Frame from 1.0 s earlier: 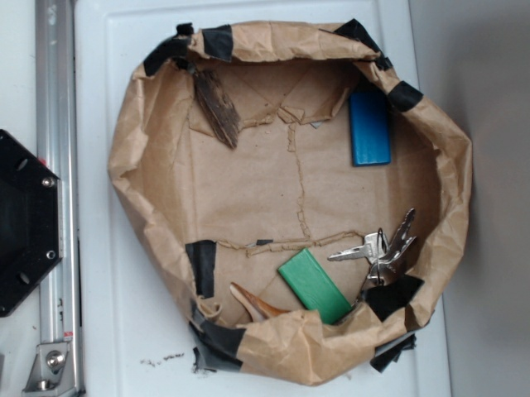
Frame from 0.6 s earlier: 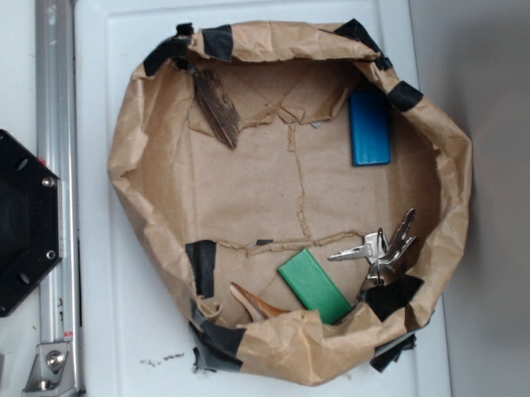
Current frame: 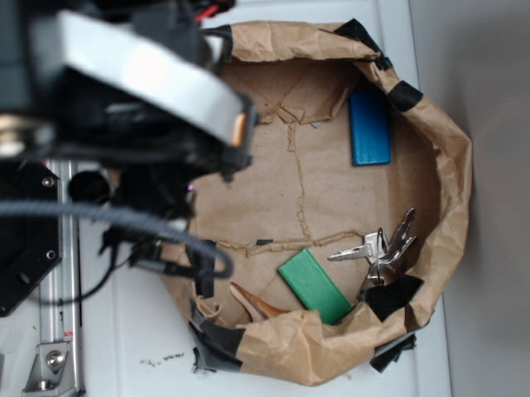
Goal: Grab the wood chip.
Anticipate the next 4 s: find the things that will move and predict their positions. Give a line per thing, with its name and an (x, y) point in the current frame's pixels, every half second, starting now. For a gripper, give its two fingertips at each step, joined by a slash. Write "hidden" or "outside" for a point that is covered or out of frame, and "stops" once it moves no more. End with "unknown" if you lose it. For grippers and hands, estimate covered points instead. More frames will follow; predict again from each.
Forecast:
black robot gripper: (170, 161)/(170, 70) (250, 148)/(254, 70) (238, 143)/(243, 70) (235, 138)/(240, 70) (217, 135)/(226, 70) (201, 136)/(216, 76) (209, 129)/(222, 89) (217, 112)/(226, 89) (228, 95)/(236, 74)

